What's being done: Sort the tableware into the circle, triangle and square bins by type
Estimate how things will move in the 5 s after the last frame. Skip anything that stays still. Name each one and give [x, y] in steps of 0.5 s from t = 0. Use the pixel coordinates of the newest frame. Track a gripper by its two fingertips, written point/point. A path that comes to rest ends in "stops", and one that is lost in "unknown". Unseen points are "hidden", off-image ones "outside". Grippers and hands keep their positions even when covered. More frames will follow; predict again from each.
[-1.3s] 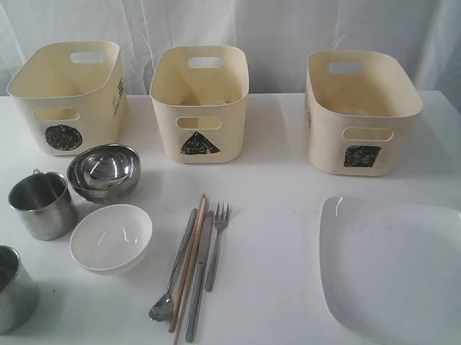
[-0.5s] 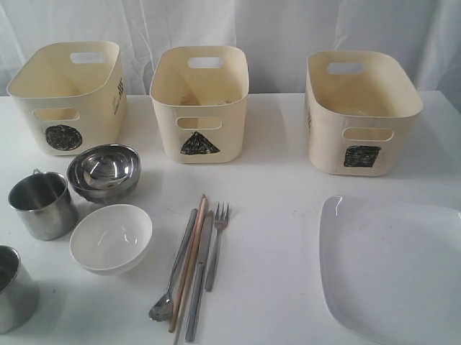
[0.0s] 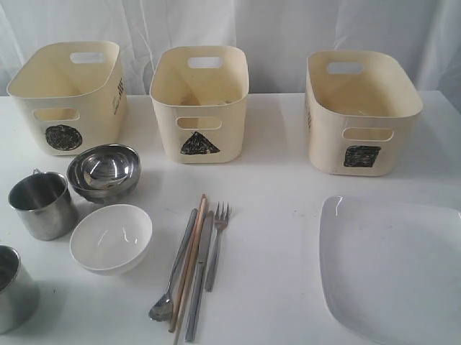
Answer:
steel mug: [6, 290] [6, 290] [6, 290] [6, 290] [6, 290] [12, 288] hidden hidden [58, 52] [58, 102] [58, 112]
left gripper: outside outside outside outside outside outside outside outside [58, 56]/[49, 65] [54, 47]/[36, 55] [55, 163]/[38, 161]

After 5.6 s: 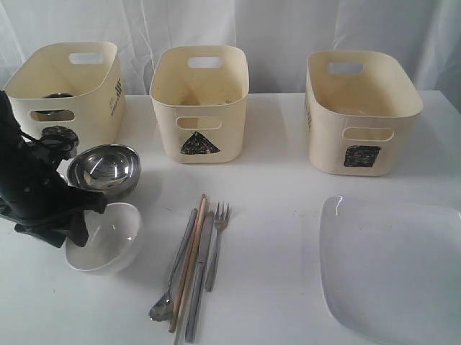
white bowl: [104, 239] [115, 241] [108, 228] [71, 90] [55, 42] [54, 86] stops
steel mug: hidden [43, 206] [43, 206] [43, 206] [43, 206] [43, 206] [43, 206] [43, 206] [47, 177] [54, 117] [61, 56]
left gripper: [105, 204]/[83, 243] [107, 201]/[86, 242] [101, 194]/[79, 230] [61, 77]/[46, 92] [55, 37]/[43, 43] [57, 30]/[36, 43] [25, 110]/[8, 135] [38, 167]/[22, 189] [50, 166]/[35, 182] [59, 115]/[47, 128] [68, 63]/[58, 75]

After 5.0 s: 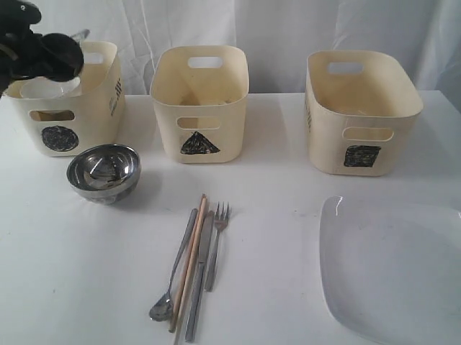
steel mug: [61, 56] [54, 65] [47, 74] stops
steel bowl: [104, 173] [104, 173] [104, 173] [100, 169] hidden [78, 37] [80, 71] [81, 92] stops
left gripper: [68, 63]/[58, 75] [71, 114]/[52, 123] [75, 165]/[47, 171] [83, 165]/[69, 179] outside [78, 40]/[65, 49] outside outside outside outside outside

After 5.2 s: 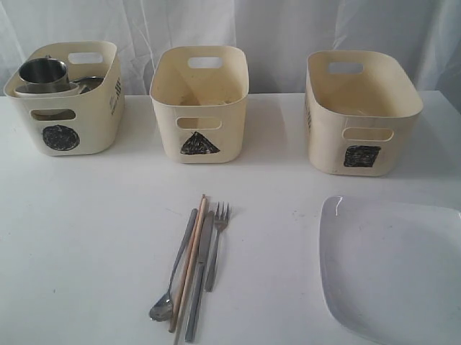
right gripper: outside outside outside outside [220, 187]/[230, 187] [187, 192]/[197, 192] [143, 196]/[176, 196] [137, 208]/[203, 204] [152, 246]/[218, 234] [153, 268]/[215, 256] [153, 270]/[210, 257]

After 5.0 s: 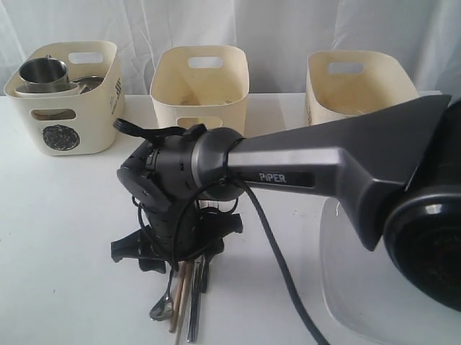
steel spoon: [172, 270] [170, 270] [154, 252] [131, 159] [186, 55] [207, 48] [222, 49] hidden hidden hidden hidden
right gripper: [153, 270]/[210, 257] [132, 269]/[181, 263] [146, 262]/[159, 260] [125, 173]/[135, 172] [180, 58]/[184, 60] [200, 60]/[205, 64] [210, 64]/[220, 70] [200, 91]/[220, 97] [194, 213]/[213, 206] [157, 269]/[184, 263] [160, 267]/[182, 264]

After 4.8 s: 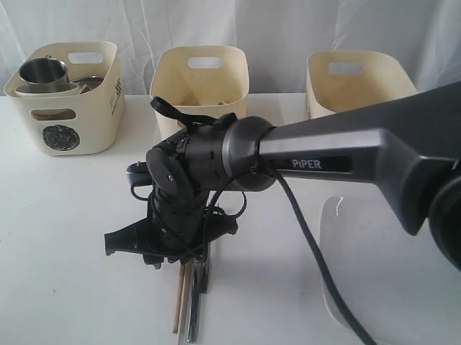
wooden chopstick: [183, 263] [176, 262] [152, 197] [182, 98] [209, 72] [203, 90] [198, 108] stops
wooden chopstick: [187, 272] [192, 272] [188, 273] [185, 274] [186, 274] [187, 274] [187, 274] [187, 274] [185, 274] [174, 270] [175, 160]
steel table knife: [197, 275] [200, 275] [201, 275] [201, 275] [201, 275] [201, 275] [201, 275] [201, 275] [201, 275] [209, 263] [211, 260]
steel fork: [209, 246] [213, 246] [214, 246] [214, 246] [214, 246] [214, 246] [214, 246] [214, 246] [214, 246] [225, 242] [228, 241]
right gripper: [156, 267]/[184, 263] [166, 267]/[179, 266] [150, 204]/[159, 203] [179, 98]/[185, 99] [210, 71]/[217, 73] [216, 98]/[226, 97] [223, 125]/[235, 121] [158, 249]/[180, 237] [168, 282]/[191, 270] [171, 283]/[182, 278] [173, 165]/[178, 168]

